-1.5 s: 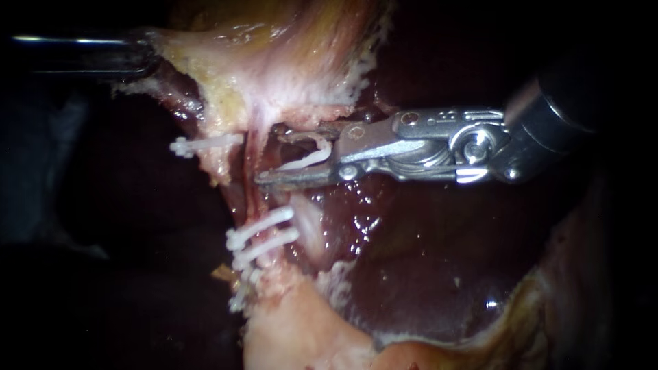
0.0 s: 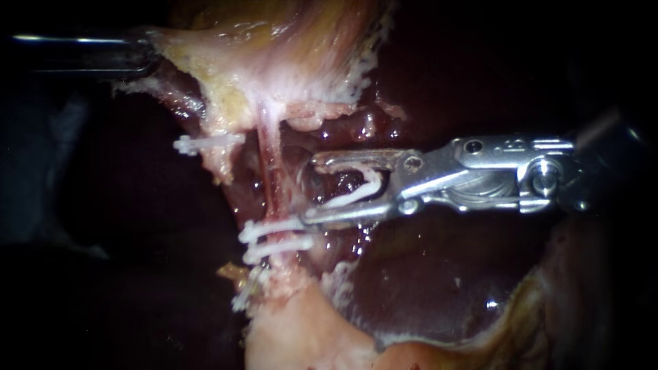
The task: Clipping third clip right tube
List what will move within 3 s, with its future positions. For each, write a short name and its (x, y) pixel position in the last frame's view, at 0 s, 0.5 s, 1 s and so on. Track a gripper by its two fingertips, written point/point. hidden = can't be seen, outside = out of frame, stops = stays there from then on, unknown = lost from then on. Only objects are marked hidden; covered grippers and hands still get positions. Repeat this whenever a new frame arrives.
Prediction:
white surgical clip: (350, 185) (311, 176) (288, 172) (269, 170) (269, 175) (267, 173) (266, 169)
right gripper: (313, 159)/(300, 219) (276, 154)/(263, 209) (253, 152)/(239, 205) (234, 152)/(219, 204) (226, 157)/(216, 210) (220, 156)/(213, 206) (218, 157)/(211, 193)

